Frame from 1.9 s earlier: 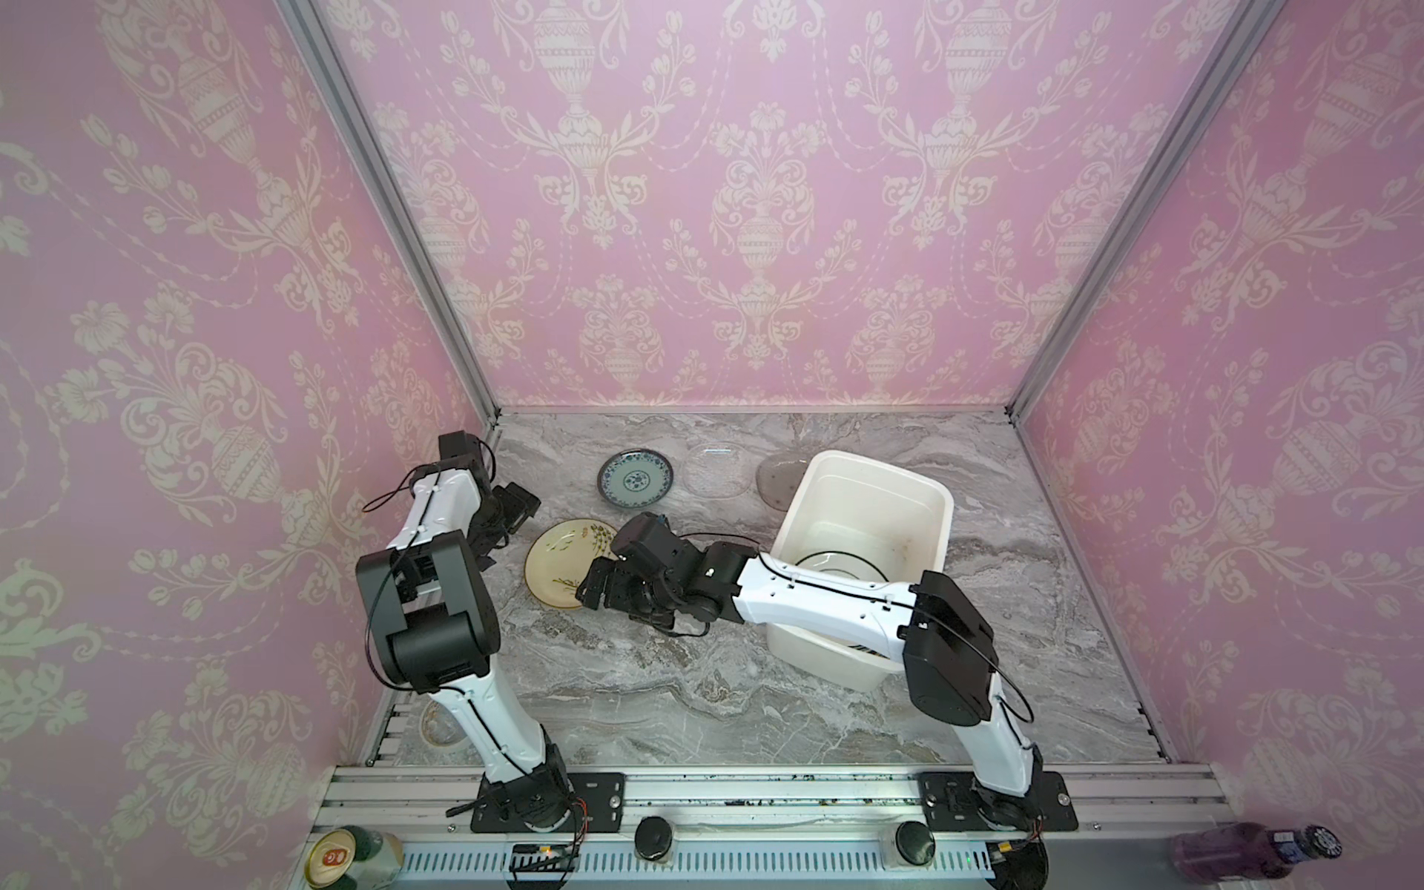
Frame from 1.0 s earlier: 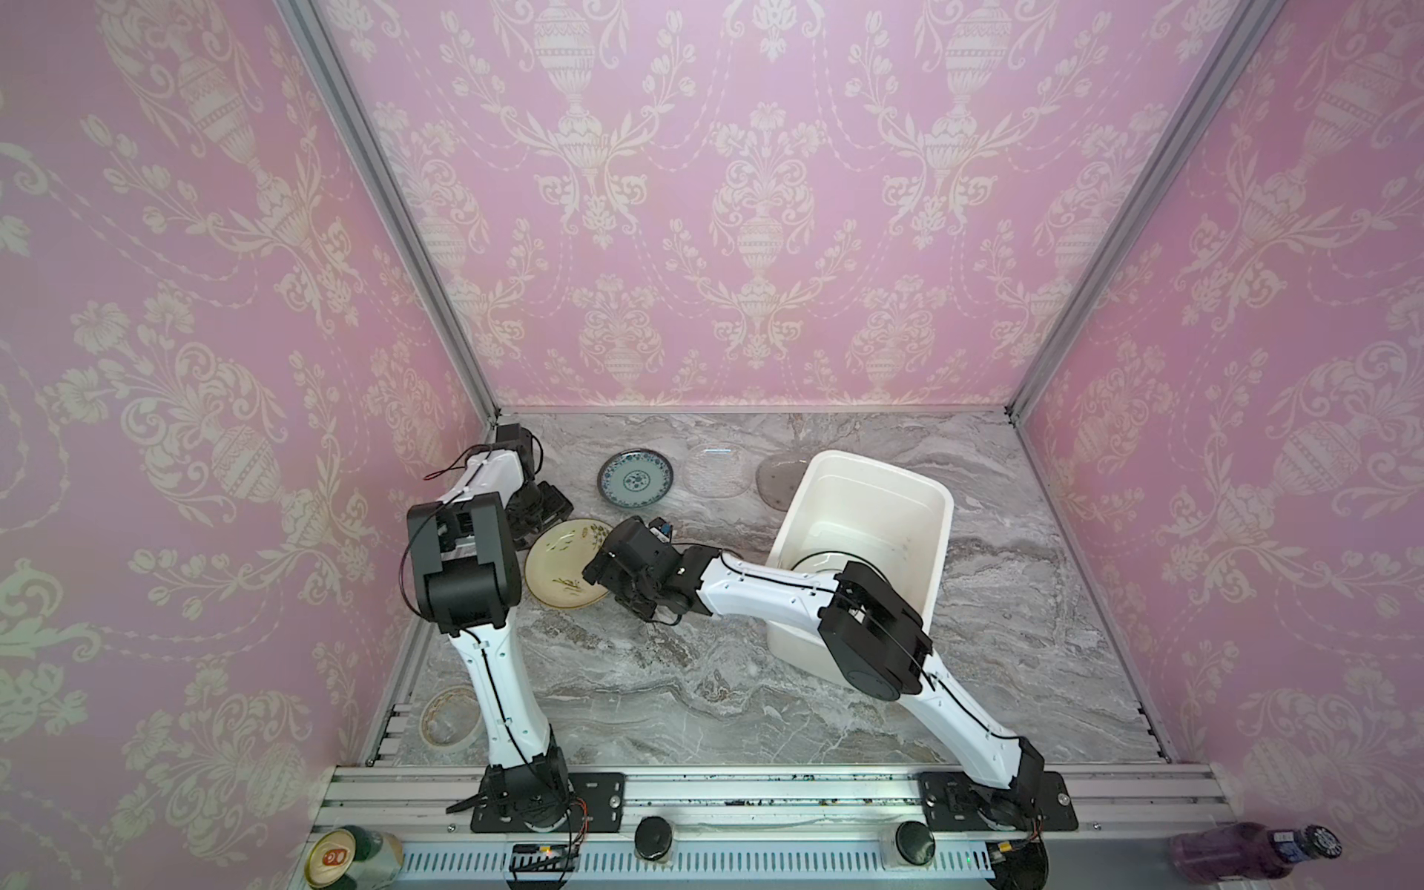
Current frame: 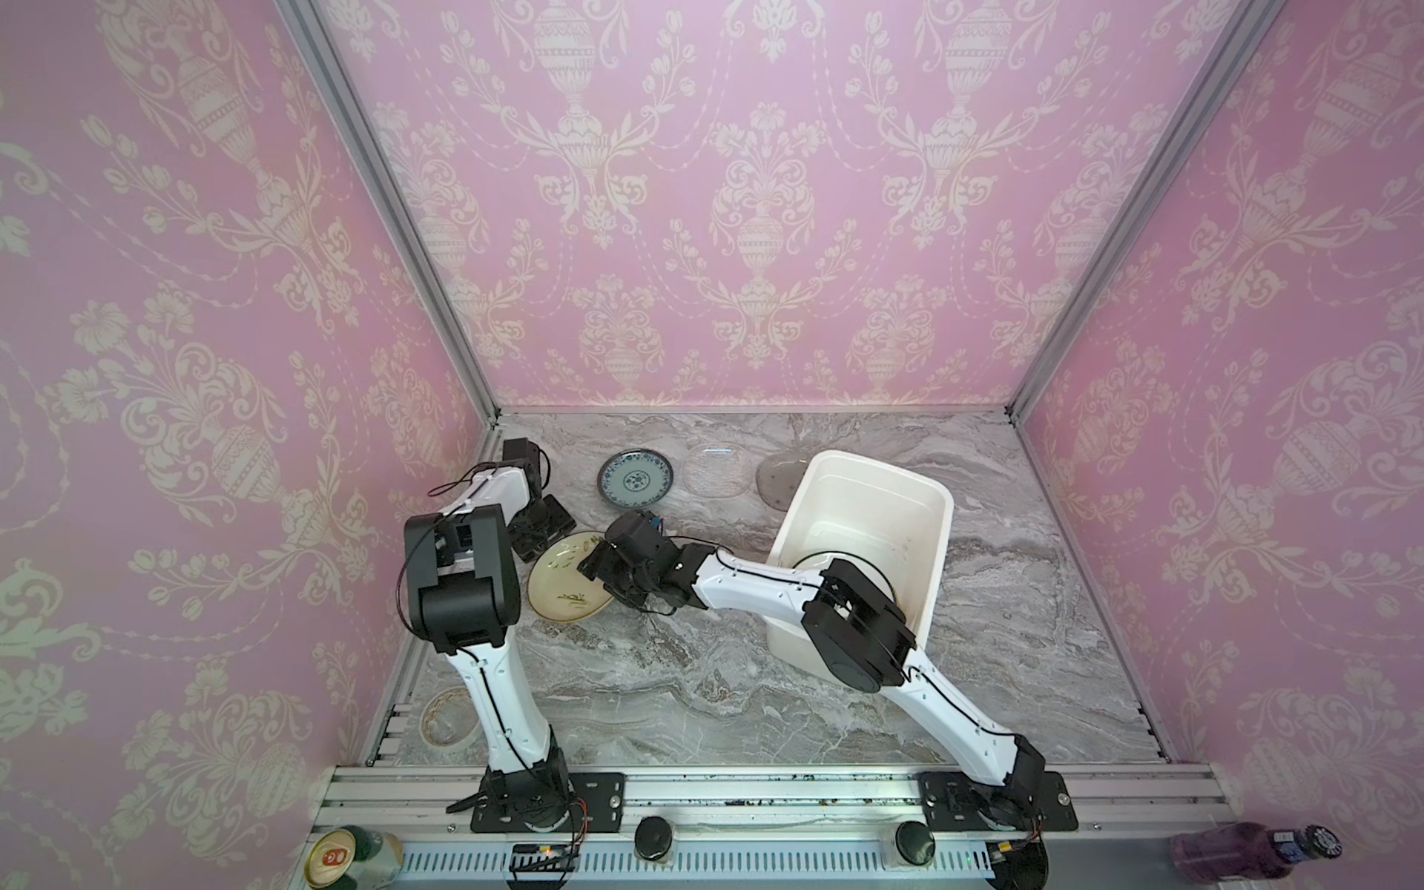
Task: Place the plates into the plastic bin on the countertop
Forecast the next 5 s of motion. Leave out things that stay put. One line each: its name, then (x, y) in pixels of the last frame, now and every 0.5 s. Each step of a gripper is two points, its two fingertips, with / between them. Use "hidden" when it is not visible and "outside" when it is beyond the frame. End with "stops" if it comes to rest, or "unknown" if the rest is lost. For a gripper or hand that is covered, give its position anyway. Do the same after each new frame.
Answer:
cream plate with plant pattern: (574, 574) (576, 577) (579, 586) (616, 575) (671, 554) (790, 518) (870, 518) (856, 544) (848, 557) (846, 564) (843, 570)
robot's left gripper: (539, 557)/(566, 536) (541, 558)/(568, 537) (547, 563)/(574, 541) (551, 534)/(580, 498) (565, 471)/(589, 428) (643, 440)/(685, 419) (678, 463)/(729, 467) (724, 489)/(772, 524) (721, 501)/(768, 539) (736, 509)/(782, 548) (736, 499)/(784, 538)
robot's right gripper: (579, 565)/(605, 583) (587, 570)/(603, 580) (602, 575)/(609, 578) (612, 549)/(621, 550) (690, 533)/(700, 532) (843, 480)/(852, 480) (890, 500)/(899, 499) (863, 528)/(870, 524) (851, 531)/(856, 526) (846, 541)/(850, 536) (842, 547)/(846, 542)

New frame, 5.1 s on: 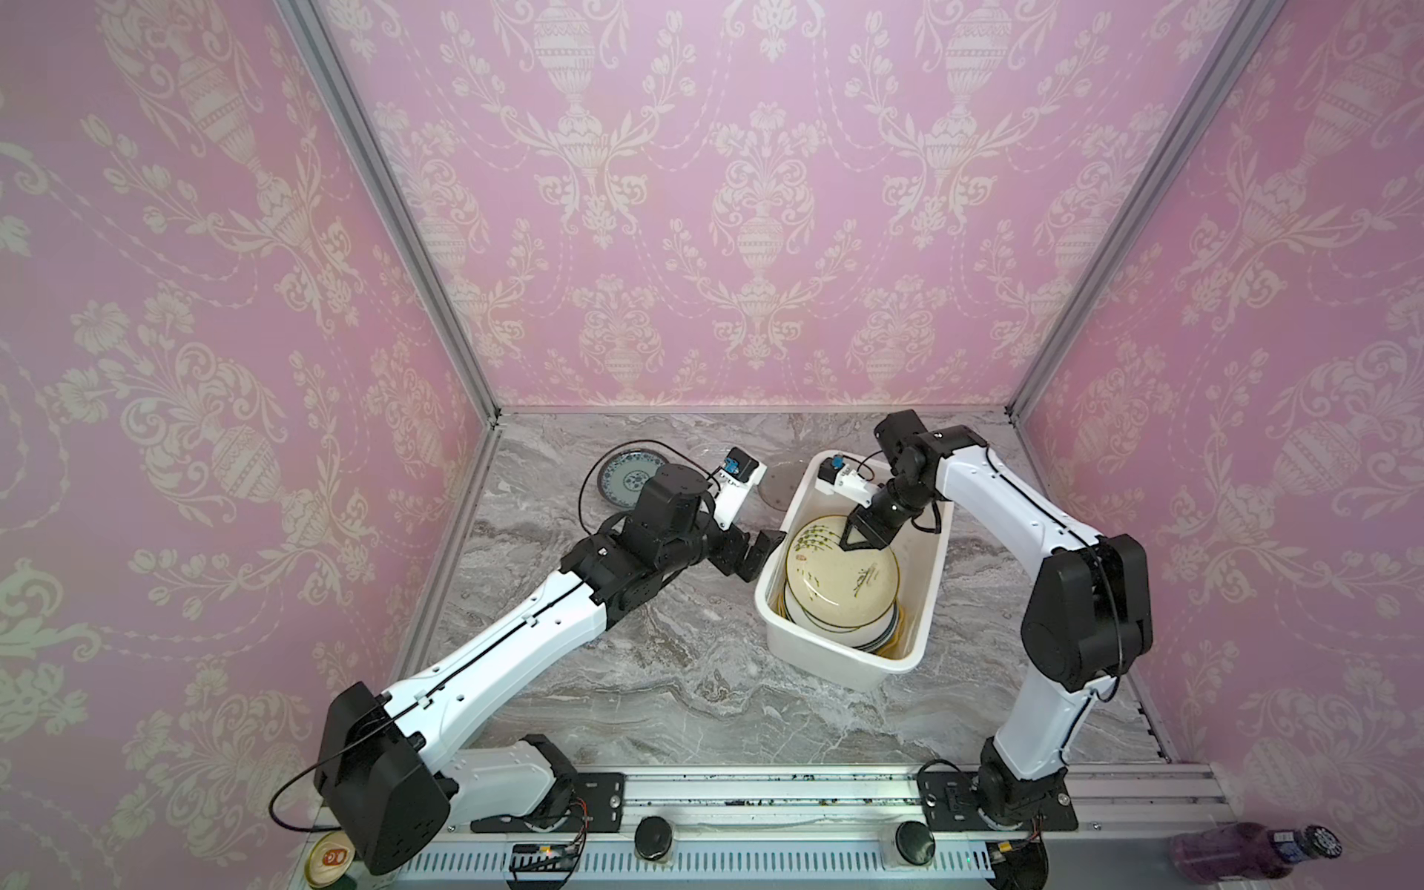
robot's left gripper: (736, 498)/(784, 537) (739, 499)/(787, 538) (741, 499)/(789, 538) (742, 500)/(789, 539) (743, 502)/(791, 541) (725, 488)/(778, 522) (624, 462)/(689, 468) (550, 512)/(591, 472) (572, 529)/(602, 501) (588, 502)/(607, 483) (604, 483)/(614, 472)
robot's right gripper: (842, 547)/(846, 542) (840, 554)/(845, 549) (838, 564)/(844, 558) (838, 564)/(846, 555) (844, 565)/(853, 555) (844, 549)/(859, 533) (855, 463)/(902, 427) (818, 412)/(853, 422) (688, 575)/(730, 556) (654, 643)/(691, 594) (648, 636)/(685, 587)

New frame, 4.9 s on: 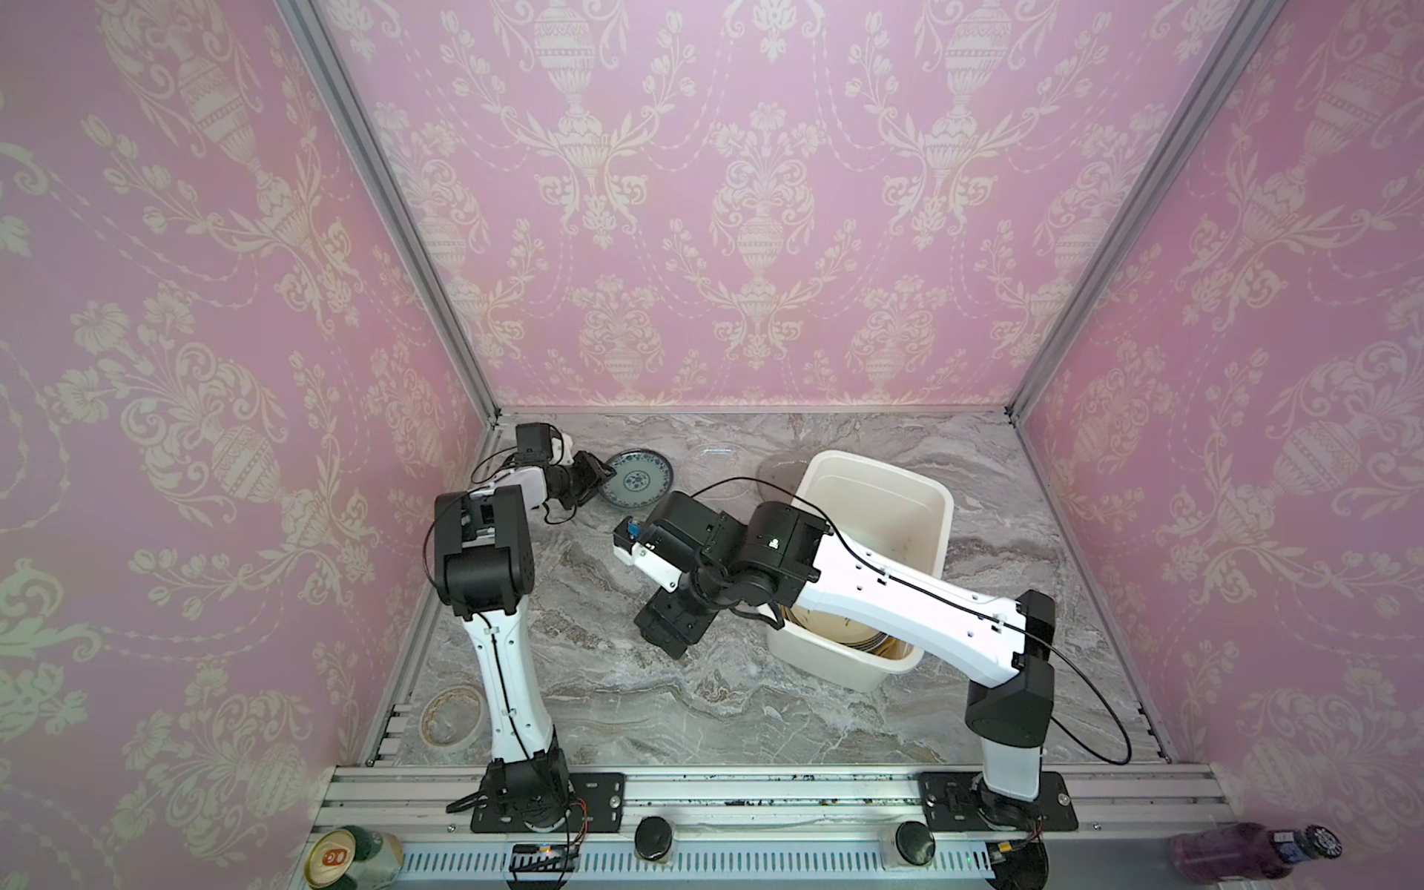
blue patterned plate: (634, 478) (632, 494) (631, 509) (630, 501) (646, 448) (716, 444) (744, 456) (769, 462) (801, 477) (839, 522) (850, 573)
robot's left gripper: (602, 484)/(614, 471) (609, 485)/(612, 481) (603, 513)/(604, 511) (598, 520)/(599, 518) (612, 463)/(613, 461) (674, 461)/(676, 459) (710, 478)/(711, 476) (728, 477)/(729, 475) (720, 487)/(738, 468) (686, 462)/(717, 446) (721, 493)/(761, 509)
robot's right gripper: (647, 635)/(684, 586) (650, 632)/(689, 583) (655, 619)/(696, 569) (662, 556)/(715, 527) (724, 453)/(766, 462) (765, 442)/(796, 456) (775, 451)/(794, 460) (797, 458)/(800, 460) (823, 469)/(826, 471) (877, 528)/(882, 530) (875, 562)/(879, 563)

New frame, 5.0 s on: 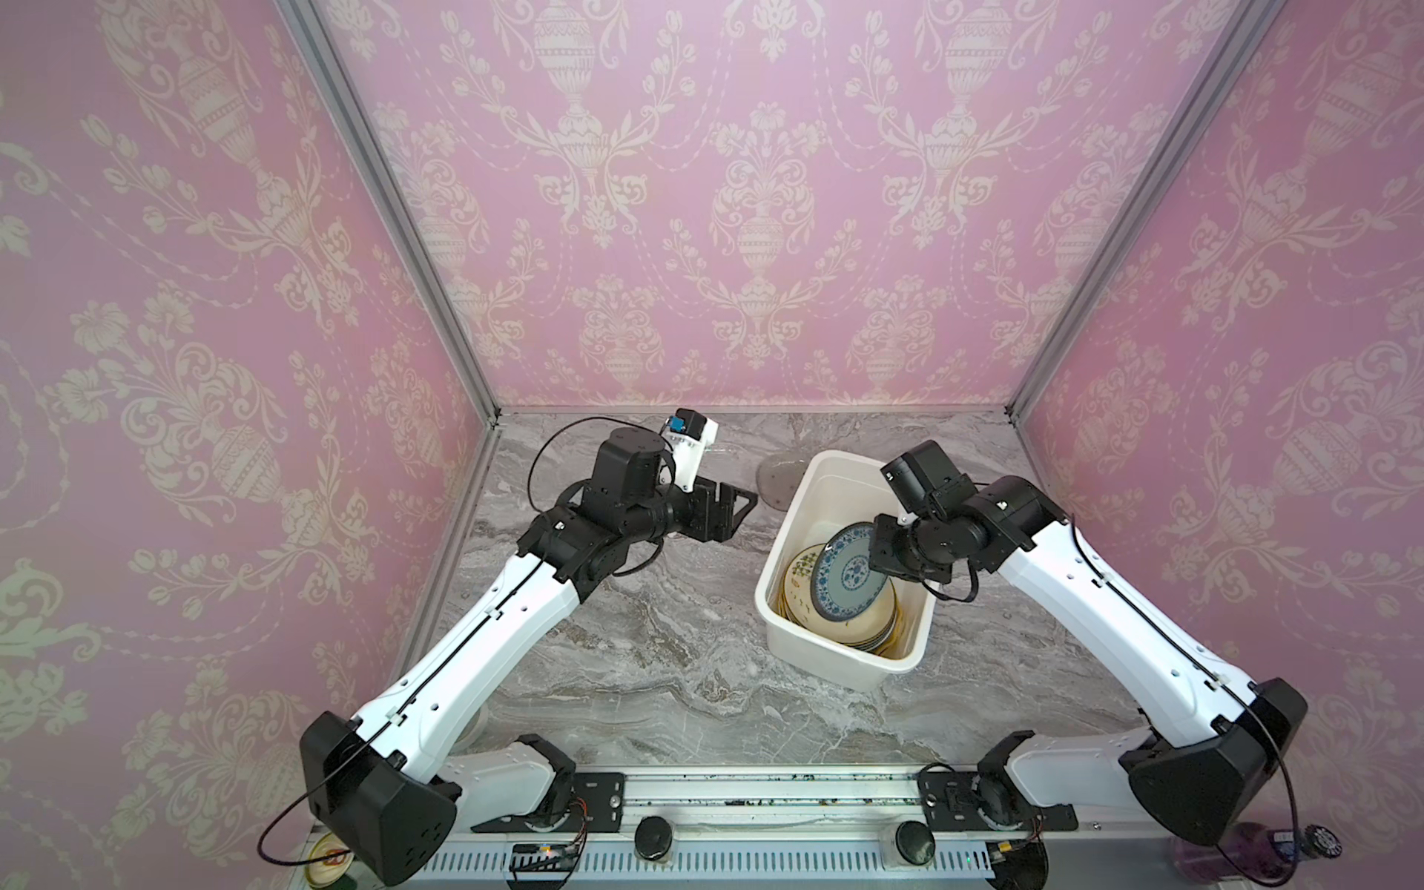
robot's left gripper: (716, 488)/(756, 500) (765, 545)/(786, 596) (781, 573)/(793, 630) (787, 575)/(799, 633) (787, 576)/(800, 634) (785, 576)/(798, 634) (782, 573)/(796, 630) (782, 564)/(798, 622) (778, 563)/(794, 620) (774, 559)/(792, 615) (764, 549)/(787, 606)
robot's right gripper: (876, 561)/(881, 563) (868, 570)/(873, 571) (871, 580)/(876, 581) (868, 580)/(875, 582) (868, 583)/(878, 586) (865, 579)/(877, 583) (862, 579)/(880, 585) (861, 582)/(882, 588) (857, 589)/(878, 593) (856, 577)/(879, 581) (858, 564)/(883, 567)

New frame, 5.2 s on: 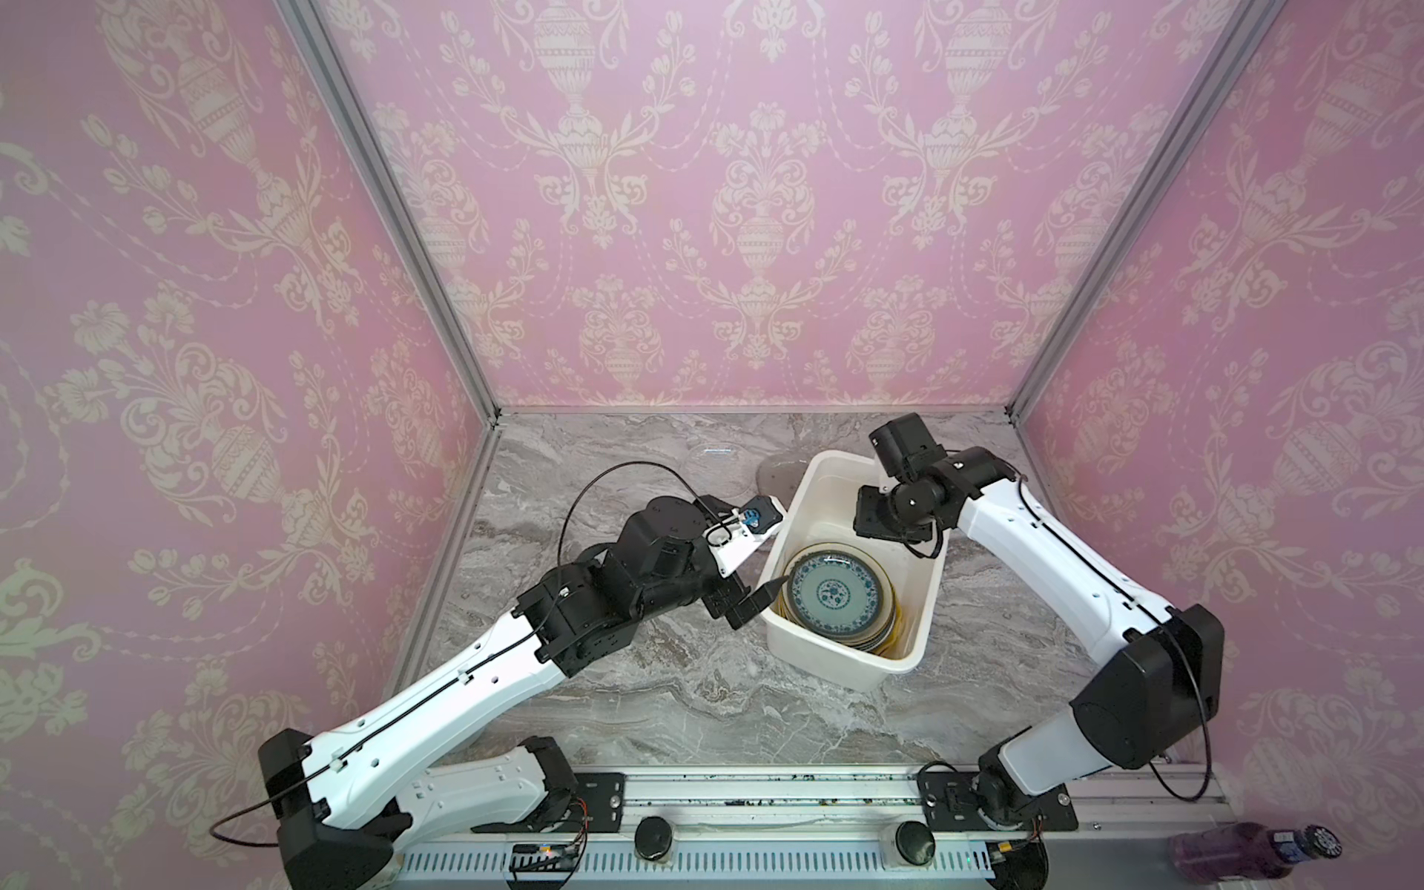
robot's left gripper: (745, 515)/(786, 578) (665, 445)/(726, 453) (701, 478)/(734, 457) (725, 499)/(751, 480) (753, 501)/(774, 485) (762, 498)/(778, 488) (757, 499)/(775, 490) (751, 499)/(770, 489) (743, 504)/(761, 495) (747, 510)/(759, 505) (755, 504)/(757, 503)
robot's right gripper: (856, 525)/(882, 529) (836, 464)/(860, 468) (825, 481)/(849, 485) (806, 515)/(834, 515) (790, 522)/(819, 507) stops

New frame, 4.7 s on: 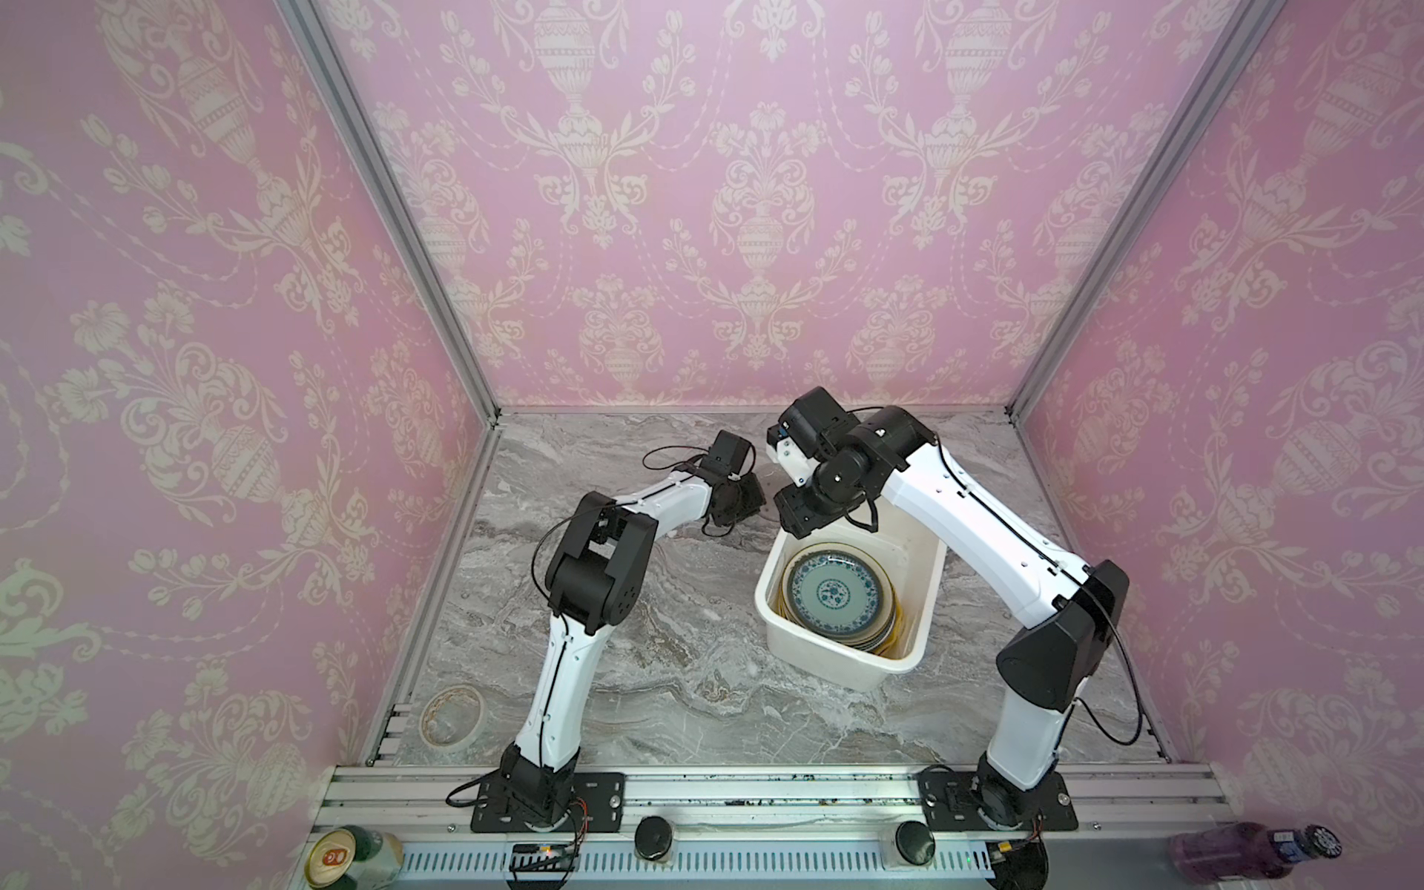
smoky transparent plate: (788, 485) (788, 481) (788, 432) (754, 387) (754, 458) (759, 478) (767, 478) (777, 492) (834, 523) (839, 565) (834, 583)
robot's left gripper: (753, 508)/(758, 505) (757, 502)/(759, 501) (758, 449)/(759, 448) (716, 411)/(718, 410) (710, 474)/(711, 473) (716, 491)/(718, 490) (721, 493)/(723, 492) (720, 493)/(739, 482) (684, 467)/(729, 454) (744, 469)/(792, 502) (769, 556)/(785, 629)
robot's right gripper: (785, 526)/(813, 510) (780, 529)/(809, 513) (787, 527)/(820, 512) (797, 507)/(835, 497) (818, 481)/(853, 485) (788, 471)/(811, 478) (798, 480)/(804, 483) (817, 492)/(818, 492) (876, 534)/(877, 534) (879, 569)/(881, 570) (873, 582)/(875, 582)

